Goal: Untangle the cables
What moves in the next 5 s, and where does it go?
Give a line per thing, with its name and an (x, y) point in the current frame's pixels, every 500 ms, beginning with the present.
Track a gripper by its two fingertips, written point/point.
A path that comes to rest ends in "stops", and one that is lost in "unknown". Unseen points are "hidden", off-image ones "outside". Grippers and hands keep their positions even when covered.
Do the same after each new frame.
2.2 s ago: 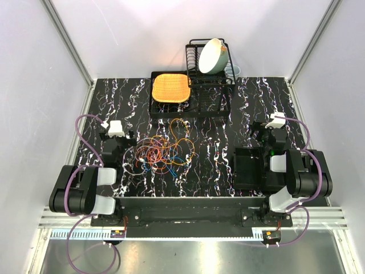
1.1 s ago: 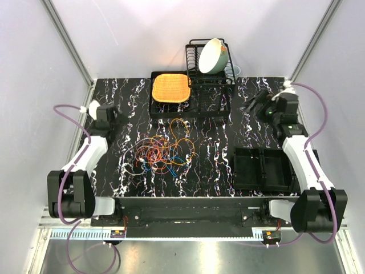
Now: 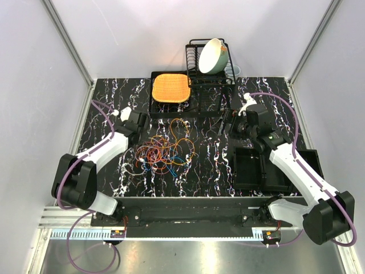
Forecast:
pink cable: (153, 153) (161, 136) (170, 122) (181, 137) (187, 136) (189, 132) (190, 127) (191, 125) (192, 124) (192, 122) (191, 120)
yellow cable: (177, 144) (177, 144) (188, 148) (187, 154) stops
orange cable: (153, 154) (157, 145) (164, 139) stops
white cable: (141, 158) (152, 136) (162, 134) stops
left gripper: (144, 136)/(141, 142) (169, 96)/(168, 99) (169, 87)/(169, 89) (198, 122)/(198, 125) (208, 122)/(208, 124) (211, 113)/(211, 116) (210, 105)/(210, 107) (208, 101)/(208, 103) (208, 98)/(208, 101) (209, 94)/(209, 96) (207, 90)/(207, 93)
right gripper: (218, 120)/(220, 135) (218, 119)/(220, 134) (220, 120)/(226, 133) (215, 131)/(227, 144) (209, 136)/(225, 151) (204, 133)/(220, 145) (205, 129)/(220, 142) (203, 127)/(218, 140) (196, 128)/(211, 140) (185, 133)/(199, 144) (185, 132)/(192, 137)

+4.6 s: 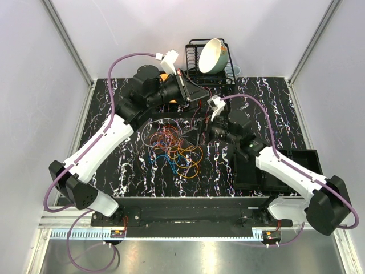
pink cable: (192, 121) (191, 119) (212, 102) (240, 81) (289, 79) (310, 90) (314, 100) (289, 129) (279, 153) stops
left gripper: (209, 92)/(209, 95) (206, 90)/(206, 92) (186, 100)/(191, 109) (163, 115)/(172, 132) (154, 124)/(163, 145) (156, 129)/(161, 150) (151, 128)/(157, 152) (144, 137)/(148, 161) stops
right gripper: (182, 135)/(196, 145) (186, 131)/(191, 134) (206, 99)/(208, 102) (230, 61)/(232, 64) (282, 45)/(283, 48) (304, 55)/(305, 58) (312, 70)/(313, 73) (296, 107)/(297, 109) (282, 110)/(283, 113) (284, 115)/(285, 118) (281, 121)/(283, 124)

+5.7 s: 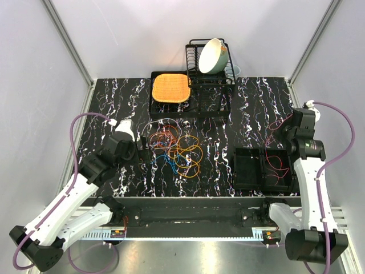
pink cable: (277, 151) (278, 160) (279, 169) (278, 172) (277, 164) (277, 163) (275, 163) (274, 158) (273, 144) stops
left gripper: (144, 138)/(148, 162) (144, 138)/(148, 162) (144, 139)/(148, 163) (143, 139)/(147, 163) (143, 139)/(147, 163) (143, 139)/(147, 163) (146, 139)/(149, 163) (154, 136)/(155, 161) (169, 123)/(170, 147) (201, 102)/(213, 116) (226, 107)/(230, 122)
right gripper: (278, 129)/(279, 132) (275, 139)/(276, 142) (275, 149)/(276, 152) (270, 153)/(275, 161) (265, 145)/(282, 171) (264, 145)/(281, 174) (257, 147)/(266, 177) (246, 139)/(244, 165) (243, 121)/(244, 144) (241, 125)/(241, 147) (240, 125)/(239, 148)

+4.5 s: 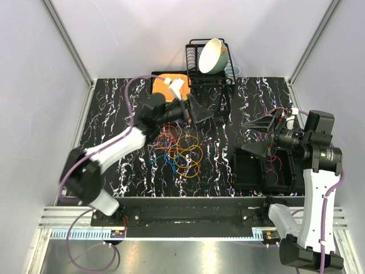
pink cable: (273, 146) (273, 145) (272, 145) (269, 148) (265, 150) (263, 152) (272, 156) (281, 161) (280, 164) (277, 165) (275, 165)
left gripper: (200, 102)/(212, 116) (225, 106)/(229, 122) (243, 109)/(246, 132) (252, 105)/(252, 124) (257, 111)/(257, 115) (261, 111)/(261, 115) (274, 124)/(273, 127) (287, 140)/(286, 143) (283, 149)/(281, 152) (275, 153)/(270, 161) (275, 153)/(264, 170)
right gripper: (241, 125)/(241, 147) (240, 125)/(239, 148) (239, 127)/(237, 150) (236, 131)/(235, 154) (236, 130)/(234, 153) (242, 114)/(241, 131) (248, 103)/(254, 116) (252, 102)/(265, 118) (252, 102)/(267, 119) (251, 103)/(268, 119) (253, 101)/(270, 118)

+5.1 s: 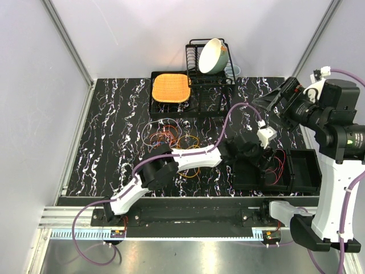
blue cable: (168, 160) (168, 160) (168, 160) (168, 160) (170, 160) (170, 161) (164, 137) (173, 137) (190, 164) (190, 167) (204, 165)
yellow cable: (186, 156) (186, 156) (186, 156) (186, 156) (186, 156) (186, 156) (182, 157) (184, 168) (192, 180) (193, 184) (193, 184)
left gripper: (275, 153)/(263, 171) (238, 141)/(229, 156) (180, 136)/(172, 153) (178, 151)/(166, 163) (174, 159)/(168, 164) (170, 158)/(167, 161) (168, 132)/(166, 134) (178, 134)/(177, 136) (192, 160)/(191, 163) (193, 162)/(192, 164) (200, 155)/(199, 158)
right gripper: (253, 101)/(270, 118) (245, 104)/(258, 117) (222, 112)/(221, 128) (216, 119)/(215, 137) (216, 121)/(214, 140) (216, 121)/(214, 140) (212, 121)/(216, 134) (205, 127)/(218, 134) (202, 135)/(214, 142) (201, 139)/(203, 148) (201, 140)/(205, 150)

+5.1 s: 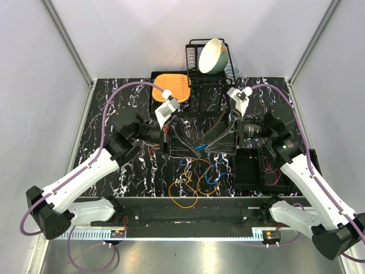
blue cable: (205, 164) (204, 149) (220, 125) (233, 112) (224, 106) (231, 95) (250, 125) (244, 148) (251, 159) (251, 155) (251, 152)
yellow cable: (193, 184) (193, 182) (202, 171) (216, 159) (210, 160) (197, 157) (185, 153) (180, 149) stops
left gripper: (201, 155)/(200, 157) (200, 146)/(202, 154) (191, 143)/(199, 156) (196, 147)/(198, 159) (203, 139)/(200, 152) (188, 144)/(187, 147) (173, 141)/(171, 144) (168, 138)/(167, 141) (165, 138)/(163, 141) stops
right gripper: (201, 140)/(205, 150) (205, 129)/(206, 132) (217, 98)/(218, 101) (230, 83)/(230, 85) (234, 80)/(235, 83) (254, 72)/(254, 74) (254, 99)/(255, 101) (254, 129)/(255, 132) (257, 142)/(258, 144) (256, 138)/(258, 141) (256, 136)/(257, 139)

